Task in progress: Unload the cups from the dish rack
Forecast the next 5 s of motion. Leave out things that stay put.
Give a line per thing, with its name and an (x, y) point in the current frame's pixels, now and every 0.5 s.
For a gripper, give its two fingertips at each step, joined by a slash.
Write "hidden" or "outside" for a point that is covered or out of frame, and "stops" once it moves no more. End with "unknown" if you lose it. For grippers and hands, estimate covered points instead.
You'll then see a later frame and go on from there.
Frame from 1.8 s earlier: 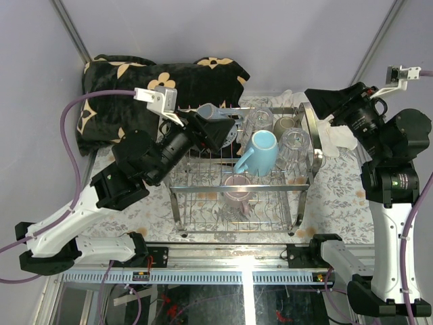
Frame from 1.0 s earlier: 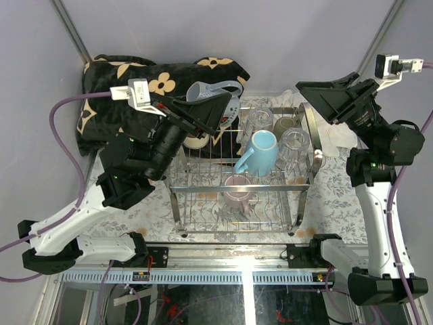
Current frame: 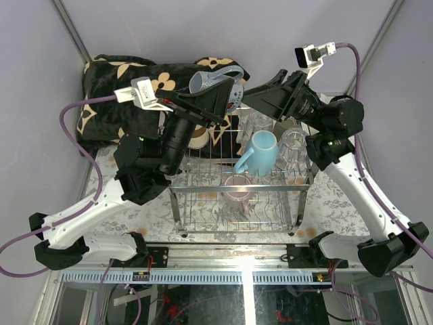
grey-blue patterned mug: (217, 89) (217, 88) (218, 87) (255, 81) (299, 75) (354, 101) hidden hidden hidden (352, 154) (347, 160)
left gripper: (233, 79)/(219, 86) (233, 78)/(219, 85) (233, 77)/(219, 84) (221, 80)/(202, 84) (208, 84)/(184, 84) (206, 89)/(179, 86) (208, 92)/(181, 90) (208, 96)/(181, 93) (205, 100)/(178, 96) (205, 110)/(179, 106) (202, 114)/(176, 110)
right gripper: (239, 97)/(256, 91) (229, 101)/(244, 93) (227, 100)/(238, 94) (254, 91)/(266, 88) (287, 82)/(299, 81) (338, 107)/(347, 106) (350, 125)/(357, 123) (334, 126)/(340, 124) (344, 117)/(350, 118) (340, 144)/(346, 146) (336, 151)/(342, 153)

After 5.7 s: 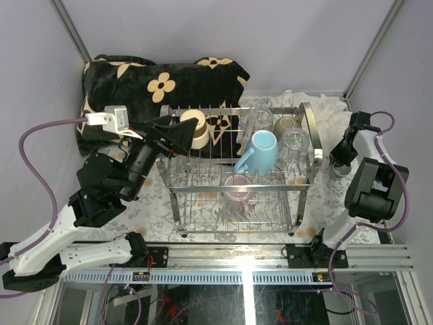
left gripper: (198, 119)/(172, 116) (205, 115)/(178, 111) (218, 115)/(189, 108) (241, 137)/(217, 121) (263, 159)/(245, 133) (272, 162)/(255, 133) (277, 161)/(258, 132) (280, 158)/(260, 131) (280, 156)/(260, 133) (279, 154)/(259, 134) (275, 149)/(255, 132)
right gripper: (332, 160)/(338, 162) (331, 150)/(341, 158) (332, 139)/(344, 152) (332, 133)/(344, 145) (332, 127)/(344, 139) (332, 126)/(344, 138) (331, 127)/(343, 139) (331, 127)/(343, 139) (330, 127)/(343, 139) (330, 124)/(341, 136) (330, 116)/(341, 128)

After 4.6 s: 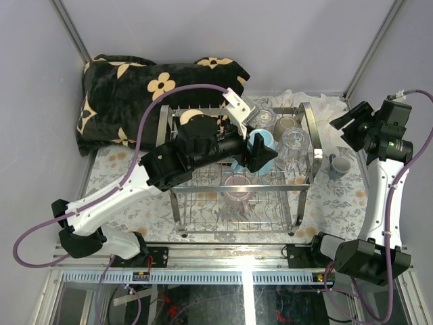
tall light blue mug: (258, 153) (253, 150) (241, 128) (235, 121) (224, 116) (218, 112) (230, 99) (226, 87) (225, 86) (225, 88) (228, 88)
left gripper: (278, 154)/(258, 134) (274, 147)/(254, 131) (259, 118)/(240, 112) (251, 108)/(233, 106) (238, 100)/(221, 101) (230, 94)/(213, 97) (239, 80)/(223, 84) (234, 65)/(219, 72) (231, 64)/(217, 71) (227, 64)/(214, 72) (221, 65)/(206, 72)
right gripper: (329, 123)/(341, 135) (330, 113)/(341, 126) (327, 110)/(338, 122) (319, 91)/(329, 102) (303, 80)/(311, 90) (289, 79)/(291, 85) (268, 84)/(265, 91) (252, 89)/(252, 95) (241, 88)/(248, 97) (235, 89)/(243, 97) (233, 90)/(242, 96)

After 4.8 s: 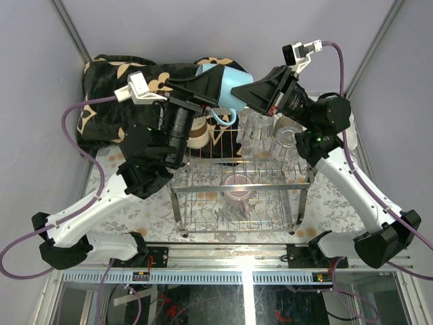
tall light blue mug: (225, 89) (243, 86) (279, 88) (353, 117) (341, 166) (326, 190) (330, 187) (334, 183) (331, 182) (325, 184) (323, 185)
left gripper: (224, 65)/(212, 72) (204, 65)/(190, 71) (184, 67)/(169, 73) (187, 78)/(167, 84) (194, 84)/(173, 90) (197, 85)/(175, 92) (203, 88)/(181, 93) (204, 88)/(182, 93) (206, 87)/(183, 93) (207, 86)/(184, 91) (203, 84)/(181, 91)
right gripper: (231, 91)/(240, 97) (244, 88)/(253, 93) (272, 89)/(281, 94) (338, 119)/(344, 124) (328, 172)/(333, 170) (313, 186)/(319, 185) (317, 182)/(323, 181) (322, 175)/(328, 177) (322, 174)/(328, 177) (318, 178)/(323, 181) (316, 180)/(322, 182)

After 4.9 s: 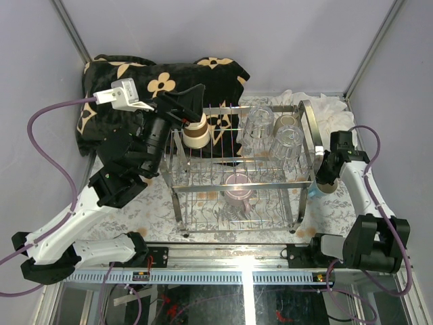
clear glass tumbler: (258, 127) (258, 127) (258, 127) (258, 127) (258, 127) (258, 127) (258, 127) (258, 127) (258, 126) (257, 122) (251, 108)
left gripper: (204, 85)/(182, 91) (200, 84)/(178, 90) (201, 84)/(179, 90) (227, 87)/(203, 84) (255, 91)/(231, 77) (266, 110)/(246, 91) (272, 126)/(253, 105) (276, 130)/(257, 110) (276, 129)/(258, 113) (274, 124)/(256, 112) (267, 108)/(249, 100)
right gripper: (317, 179)/(322, 182) (315, 181)/(321, 183) (315, 181)/(321, 183) (320, 163)/(330, 169) (327, 143)/(338, 152) (328, 138)/(339, 150) (327, 138)/(339, 150) (326, 139)/(339, 151) (326, 139)/(339, 151) (325, 138)/(338, 150) (324, 125)/(336, 137)

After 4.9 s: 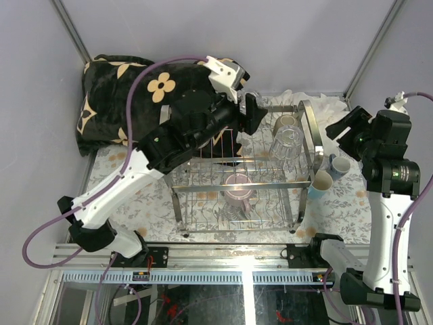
clear glass tumbler: (252, 110) (248, 97) (243, 91) (239, 89) (263, 87) (268, 85) (268, 84) (280, 89) (284, 89) (303, 89) (327, 88)
left gripper: (268, 110)/(250, 102) (265, 96)/(244, 91) (261, 89)/(241, 87) (260, 85)/(240, 85) (280, 82)/(260, 83) (281, 77)/(261, 78) (281, 75)/(261, 77) (295, 82)/(275, 82) (296, 83)/(275, 83) (266, 86)/(244, 83) (227, 90)/(206, 84)
right gripper: (325, 133)/(338, 144) (318, 96)/(329, 110) (303, 83)/(313, 91) (294, 92)/(313, 92) (293, 91)/(313, 91) (292, 93)/(313, 93) (292, 92)/(313, 91) (294, 89)/(310, 89) (293, 89)/(305, 89) (307, 85)/(317, 87) (326, 80)/(334, 86)

